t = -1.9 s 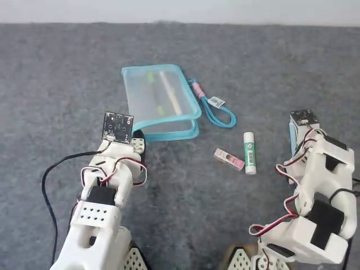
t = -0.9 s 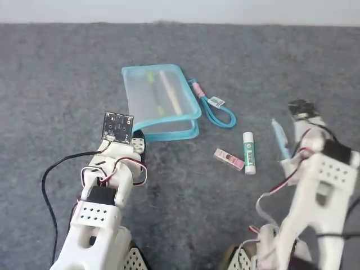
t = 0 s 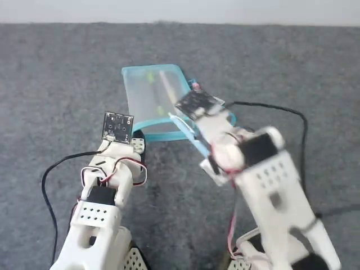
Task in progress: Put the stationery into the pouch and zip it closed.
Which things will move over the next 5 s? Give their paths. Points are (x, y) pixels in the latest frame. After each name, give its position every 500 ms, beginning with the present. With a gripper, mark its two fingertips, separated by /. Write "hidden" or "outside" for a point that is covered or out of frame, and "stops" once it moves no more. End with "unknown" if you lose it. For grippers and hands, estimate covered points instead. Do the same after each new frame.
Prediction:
translucent blue zipper pouch: (160, 102) (160, 102) (160, 102) (162, 102) (168, 105) (163, 102) (168, 105) stops
light blue pen: (197, 143) (195, 144) (195, 147) (190, 140) (187, 120) (177, 116) (183, 118) (183, 118) (182, 117) (178, 113) (179, 113)
left gripper: (131, 129)/(136, 130) (131, 129)/(136, 130) (131, 129)/(136, 130) (133, 129)/(138, 130) (140, 130)/(145, 132) stops
right gripper: (207, 157)/(212, 152) (206, 158)/(211, 153) (205, 161)/(210, 156) (199, 152)/(204, 147) (189, 129)/(195, 124) (171, 130)/(184, 123) (183, 115)/(196, 109) (199, 137)/(210, 130) (192, 142)/(198, 138) (184, 129)/(189, 126) (183, 125)/(189, 122)

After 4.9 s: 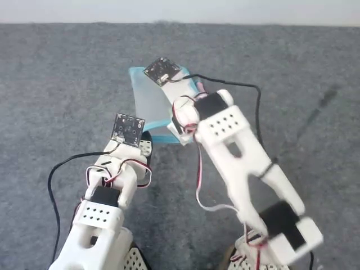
light blue pen: (179, 113) (180, 114) (177, 112) (174, 108) (174, 108) stops
pink eraser: hidden (229, 159) (229, 159) (229, 159) hidden (229, 159) (229, 159) (229, 156) (228, 151) stops
right gripper: (182, 121)/(187, 118) (188, 141)/(193, 138) (186, 136)/(191, 133) (182, 126)/(187, 122) (197, 134)/(202, 131) (225, 152)/(234, 148) (239, 157)/(252, 153) (239, 156)/(254, 152) (241, 155)/(255, 150) (245, 155)/(258, 150) (246, 154)/(257, 149)

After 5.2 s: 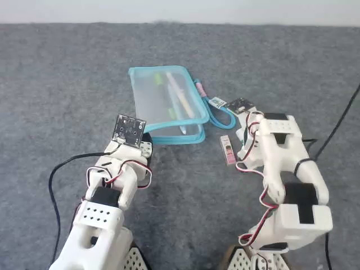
light blue pen: (177, 110) (177, 110) (177, 110) (177, 110) (176, 109) (175, 106) (172, 102) (174, 104) (177, 105) stops
green and white glue stick: (249, 147) (257, 146) (233, 147) (201, 152) (188, 133) (170, 111) (150, 92) (148, 86) (151, 86) stops
right gripper: (246, 154)/(256, 148) (254, 154)/(264, 149) (233, 157)/(243, 151) (205, 162)/(212, 154) (191, 142)/(198, 136) (172, 127)/(182, 120) (158, 122)/(174, 114) (182, 126)/(197, 119) (225, 146)/(238, 142) (221, 157)/(234, 152) (223, 158)/(235, 155)

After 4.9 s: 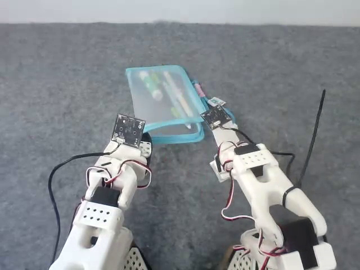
translucent blue zipper pouch: (165, 103) (165, 105) (164, 106) (164, 106) (164, 106) (164, 106) (160, 104) stops
light blue pen: (177, 105) (177, 106) (176, 107) (175, 107) (175, 107) (175, 107) (171, 105) stops
green and white glue stick: (151, 86) (151, 86) (151, 87) (151, 87) (151, 87) (151, 87) (146, 86) stops
pink eraser: hidden hidden hidden (227, 153) (211, 154) (186, 156) hidden hidden hidden (169, 121) (169, 122)
right gripper: (223, 158)/(235, 155) (223, 158)/(235, 155) (223, 158)/(235, 155) (224, 160)/(235, 156) (210, 162)/(220, 157) (187, 163)/(195, 156) (173, 144)/(182, 137) (170, 127)/(181, 120) (182, 120)/(193, 114) (191, 116)/(201, 111) (187, 123)/(196, 118)

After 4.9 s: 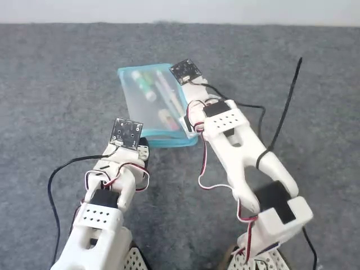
translucent blue zipper pouch: (157, 105) (157, 106) (157, 107) (157, 107) (157, 107) (157, 107) (158, 107) (163, 109) (174, 111) (171, 121) (173, 133)
light blue pen: (169, 106) (169, 107) (170, 108) (170, 109) (170, 109) (170, 109) (170, 109) (176, 112) (187, 113) (179, 122) (177, 133)
green and white glue stick: (144, 86) (144, 87) (144, 88) (145, 88) (145, 88) (145, 87) (146, 87) (156, 89) (171, 92) hidden hidden
left gripper: (138, 136)/(143, 137) (136, 139)/(141, 140) (134, 139)/(139, 141) (133, 138)/(138, 140) (133, 138)/(138, 139) (133, 137)/(138, 138) (132, 137)/(137, 138) (130, 137)/(135, 138) (129, 134)/(135, 136) (127, 135)/(138, 135) (127, 138)/(139, 139)
right gripper: (186, 123)/(196, 118) (188, 124)/(198, 119) (194, 113)/(204, 109) (197, 97)/(207, 94) (192, 98)/(201, 94) (198, 100)/(205, 97) (204, 101)/(210, 99) (210, 98)/(216, 95) (218, 88)/(224, 86) (216, 98)/(222, 95) (214, 114)/(220, 110)

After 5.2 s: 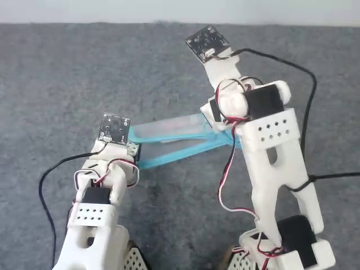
translucent blue zipper pouch: (175, 138) (170, 127) (170, 127) (170, 127) (172, 133) (171, 128) (170, 124) (169, 119) (169, 123) (169, 126) (168, 120)
light blue pen: (177, 138) (168, 129) (168, 129) (168, 129) (168, 136) (167, 131) (167, 127) (167, 123) (167, 127) (167, 128) (167, 124)
pink eraser: (175, 125) (166, 125) (166, 125) (166, 125) (167, 127) hidden hidden hidden hidden (166, 125) hidden
left gripper: (127, 141)/(139, 142) (101, 128)/(122, 125) (117, 135)/(145, 148) (124, 120)/(140, 139) (127, 129)/(138, 157) (131, 127)/(143, 156) (134, 124)/(148, 154) (138, 121)/(152, 152) (136, 123)/(149, 151) (137, 126)/(148, 150) (138, 126)/(142, 135)
right gripper: (213, 121)/(219, 118) (214, 107)/(220, 104) (214, 107)/(220, 104) (214, 107)/(220, 104) (207, 111)/(213, 108) (208, 109)/(214, 106) (209, 107)/(215, 104) stops

